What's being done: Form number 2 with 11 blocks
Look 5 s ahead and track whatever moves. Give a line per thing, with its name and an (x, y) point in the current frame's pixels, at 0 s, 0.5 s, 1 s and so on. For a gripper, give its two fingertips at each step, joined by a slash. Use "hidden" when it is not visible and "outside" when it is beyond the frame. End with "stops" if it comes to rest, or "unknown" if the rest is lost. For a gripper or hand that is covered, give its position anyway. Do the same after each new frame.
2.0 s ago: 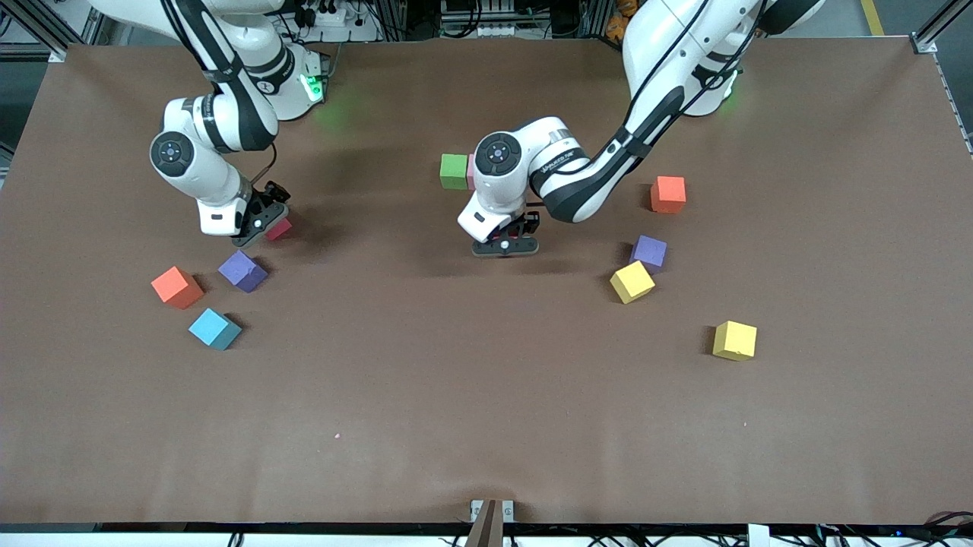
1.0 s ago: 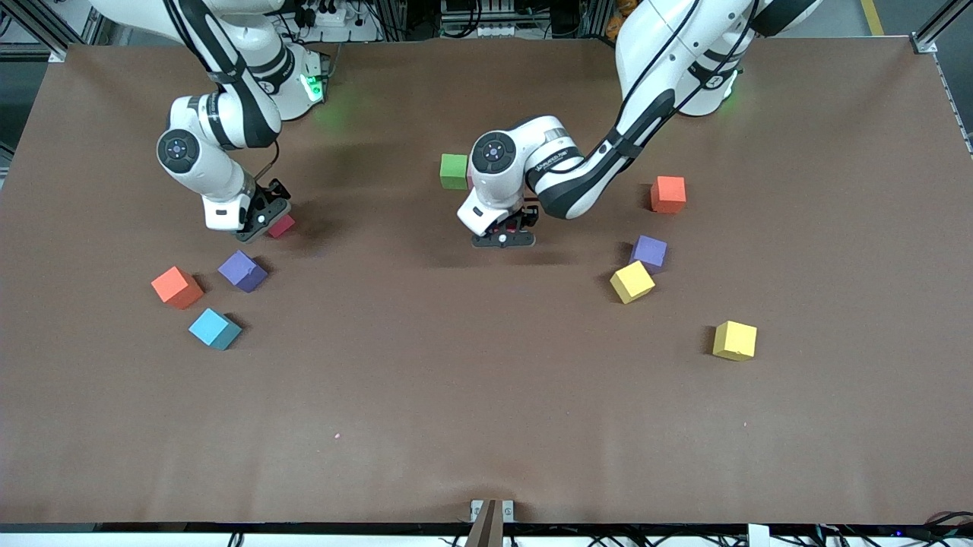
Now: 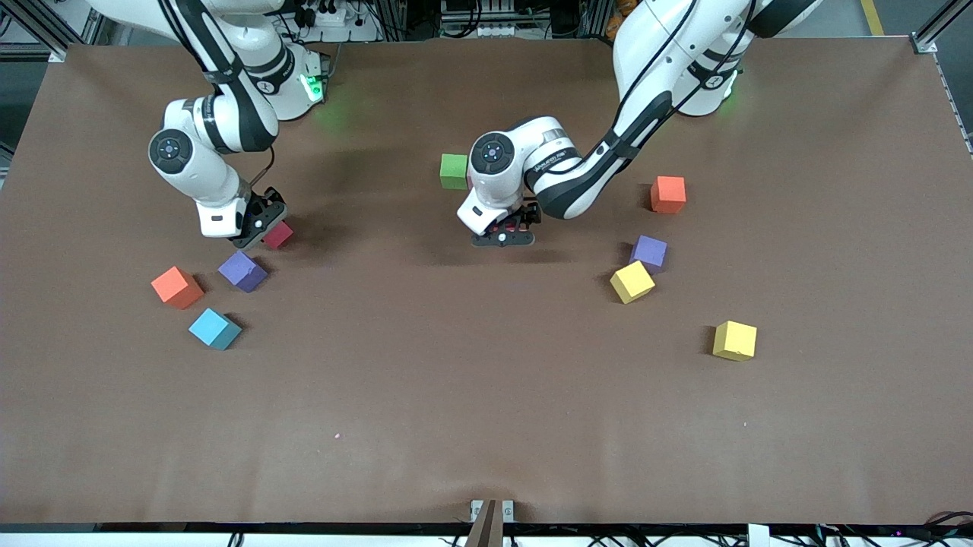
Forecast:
red block: (275, 232) (277, 232) (280, 232) (281, 233) (306, 247) (348, 258) (394, 262) (430, 252) (446, 244) (457, 238) (465, 234)
robot's left gripper: (487, 226)/(525, 225) (491, 237)/(530, 233) (536, 274)/(578, 263) (603, 297)/(643, 283) (620, 304)/(660, 290) (620, 296)/(658, 283) (621, 292)/(659, 279) (618, 291)/(656, 278) (618, 289)/(654, 277) (622, 287)/(646, 280) (628, 295)/(650, 287)
robot's right gripper: (261, 237)/(279, 221) (262, 238)/(280, 221) (265, 238)/(282, 221) (268, 238)/(285, 221) (294, 253)/(310, 233) (333, 271)/(345, 249) (387, 272)/(393, 249) (433, 259)/(435, 237) (447, 247)/(450, 224) (455, 245)/(459, 223) (467, 246)/(471, 223)

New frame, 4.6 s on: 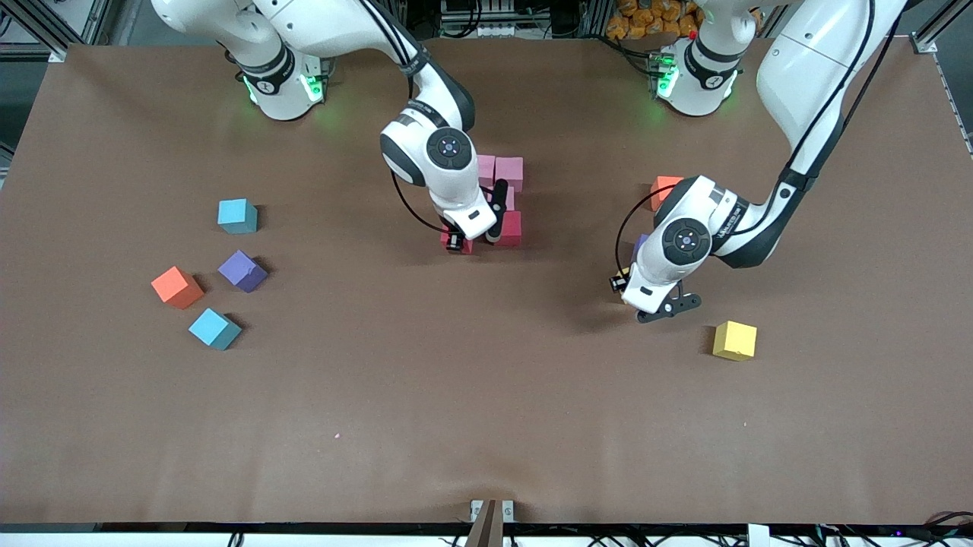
robot's right gripper: (457, 247)/(461, 224) (469, 245)/(472, 223) (473, 240)/(475, 218) (473, 239)/(476, 217) (475, 239)/(478, 217) (476, 239)/(478, 217) (477, 239)/(480, 217) (477, 240)/(480, 218) (476, 243)/(479, 218) (476, 249)/(481, 214) (469, 235)/(474, 199)

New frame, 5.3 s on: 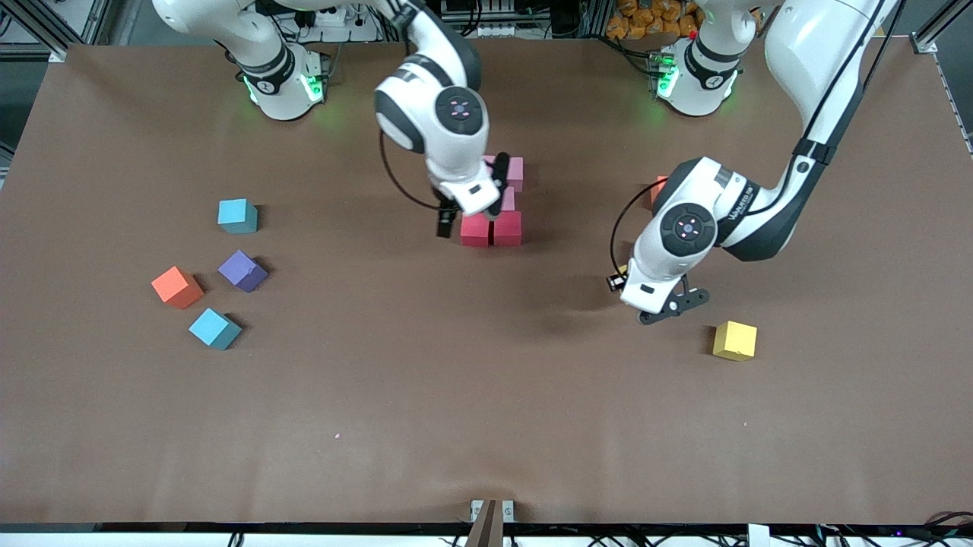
yellow block: (635, 281) (597, 257) (538, 233) (465, 208) (456, 211) (447, 213) (445, 218) (445, 223) stops
robot's left gripper: (623, 287)/(646, 278) (596, 270)/(618, 258) (523, 234)/(542, 217) (463, 214)/(473, 193) (446, 214)/(450, 192) (437, 217)/(439, 196) (444, 228)/(445, 207) (443, 233)/(445, 213) stops
robot's right gripper: (444, 231)/(452, 192) (324, 278)/(350, 240) (212, 315)/(250, 282) (183, 328)/(215, 294) (187, 336)/(214, 300) (206, 341)/(228, 306) (211, 344)/(232, 308) (216, 344)/(233, 317) (217, 343)/(231, 320) stops

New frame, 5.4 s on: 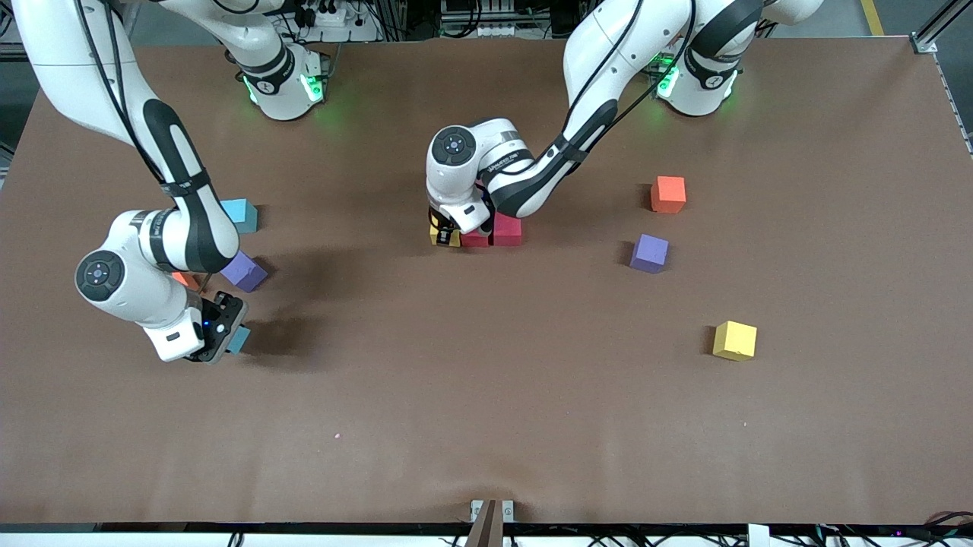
light blue block: (225, 334) (255, 324) (274, 318) (277, 316) (282, 315) (311, 308) (367, 290) (408, 282) (433, 281) (433, 275) (439, 264)
robot's left gripper: (444, 240)/(446, 220) (444, 240)/(447, 220) (445, 243)/(449, 220) (442, 246)/(447, 212) (440, 244)/(446, 208) (461, 249)/(481, 215) (531, 266)/(566, 237) (595, 265)/(641, 251) (618, 261)/(663, 258) (636, 258)/(677, 259) (630, 251)/(670, 254)
robot's right gripper: (225, 349)/(238, 327) (254, 337)/(265, 314) (273, 333)/(283, 309) (278, 331)/(288, 308) (281, 330)/(291, 307) (307, 323)/(320, 301) (361, 301)/(382, 287) (410, 284)/(433, 281) (429, 286)/(452, 288) (428, 278)/(451, 279) (434, 270)/(457, 270)

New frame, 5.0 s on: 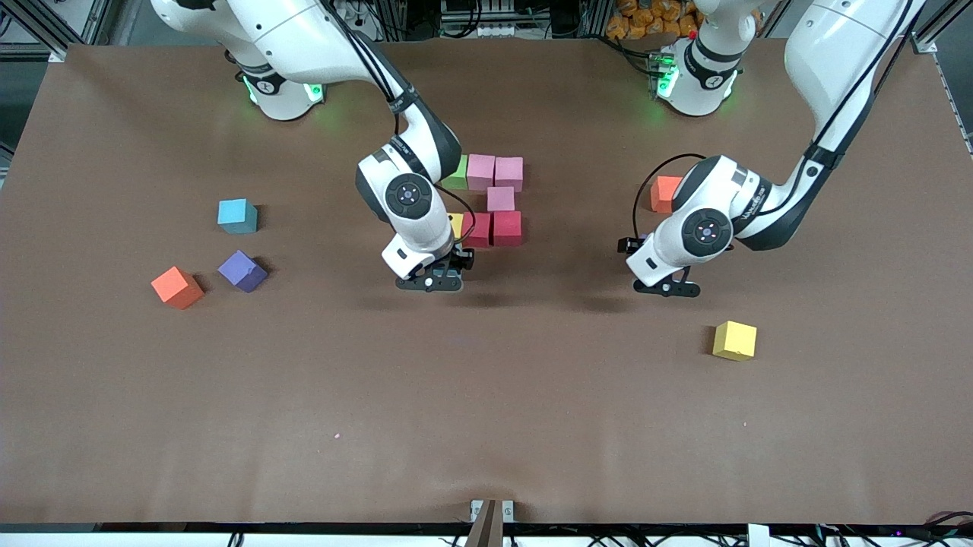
purple block: hidden hidden hidden hidden hidden (638, 262) (631, 264) (623, 269) (611, 273) (576, 272) hidden
robot's left gripper: (630, 251)/(670, 254) (629, 249)/(669, 254) (631, 249)/(671, 254) (635, 250)/(667, 254) (635, 256)/(658, 257) (627, 260)/(651, 258) (618, 262)/(642, 257) (611, 267)/(635, 262) (597, 272)/(622, 267) (564, 269)/(589, 267) (532, 266)/(558, 266)
robot's right gripper: (434, 270)/(457, 271) (433, 264)/(456, 264) (435, 261)/(458, 261) (433, 264)/(455, 263) (433, 264)/(455, 264) (433, 264)/(455, 264) (425, 264)/(461, 264) (413, 263)/(453, 263) (327, 281)/(371, 277) (241, 292)/(281, 276) (230, 285)/(265, 262)

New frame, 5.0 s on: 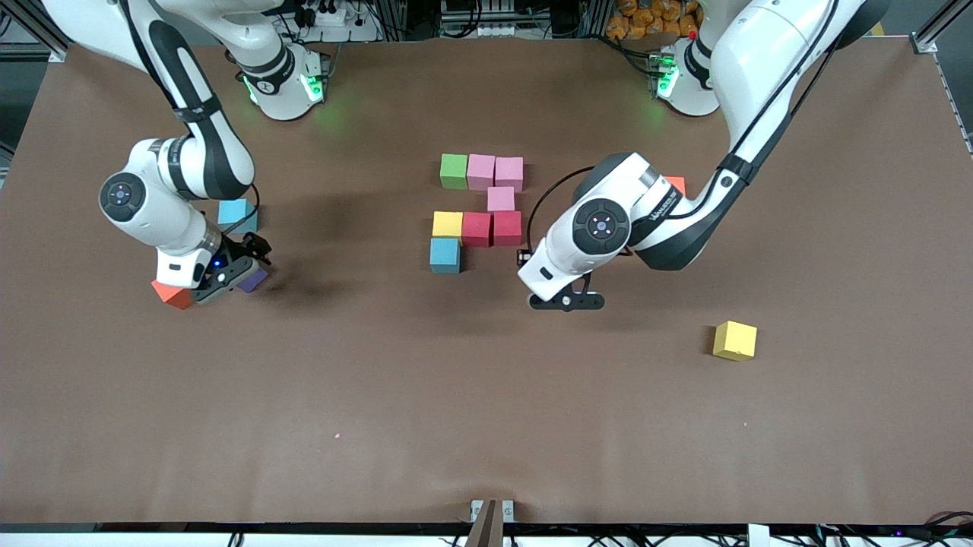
robot's left gripper: (533, 266)/(559, 266) (519, 273)/(545, 274) (495, 282)/(521, 285) (478, 292)/(503, 295) (460, 289)/(485, 291) (451, 293)/(473, 292) (449, 289)/(471, 287) (445, 284)/(468, 283) stops
robot's right gripper: (230, 285)/(265, 262) (213, 278)/(244, 252) (222, 281)/(252, 254) (227, 281)/(256, 255) (228, 281)/(257, 255) (231, 280)/(260, 254) (229, 281)/(258, 255) (229, 281)/(257, 255) (229, 281)/(257, 256) (227, 285)/(255, 259) (234, 282)/(252, 265)

